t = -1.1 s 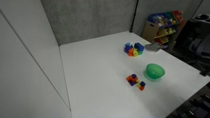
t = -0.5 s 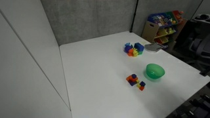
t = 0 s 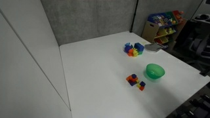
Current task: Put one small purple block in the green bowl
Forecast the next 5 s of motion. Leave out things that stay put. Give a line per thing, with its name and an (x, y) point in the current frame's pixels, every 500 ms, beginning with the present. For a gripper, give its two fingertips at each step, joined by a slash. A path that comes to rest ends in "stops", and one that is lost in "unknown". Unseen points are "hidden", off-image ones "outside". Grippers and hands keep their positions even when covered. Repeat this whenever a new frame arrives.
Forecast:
small purple block: (134, 76) (134, 76) (134, 76) (134, 76) (134, 76) (134, 76) (134, 76) (133, 76) (134, 75) (138, 71) (147, 66)
gripper: outside/(207, 52) (185, 48)/(181, 56) (165, 56)/(160, 63) (153, 64)/(146, 70) (152, 65)/(144, 71) (146, 69)/(138, 74) (140, 72)/(133, 77) (136, 73)/(130, 77) (134, 74)/(131, 76) (137, 70)/(134, 71) (147, 64)/(145, 65)

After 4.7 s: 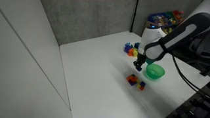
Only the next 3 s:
small purple block: (139, 69) (151, 65) (160, 68) (156, 71) (154, 73) stops
gripper: (139, 67)/(137, 69) (152, 63)/(149, 64) (161, 67)/(158, 68) (164, 63)/(156, 65) (170, 54)/(161, 57) (183, 48)/(174, 51) unknown

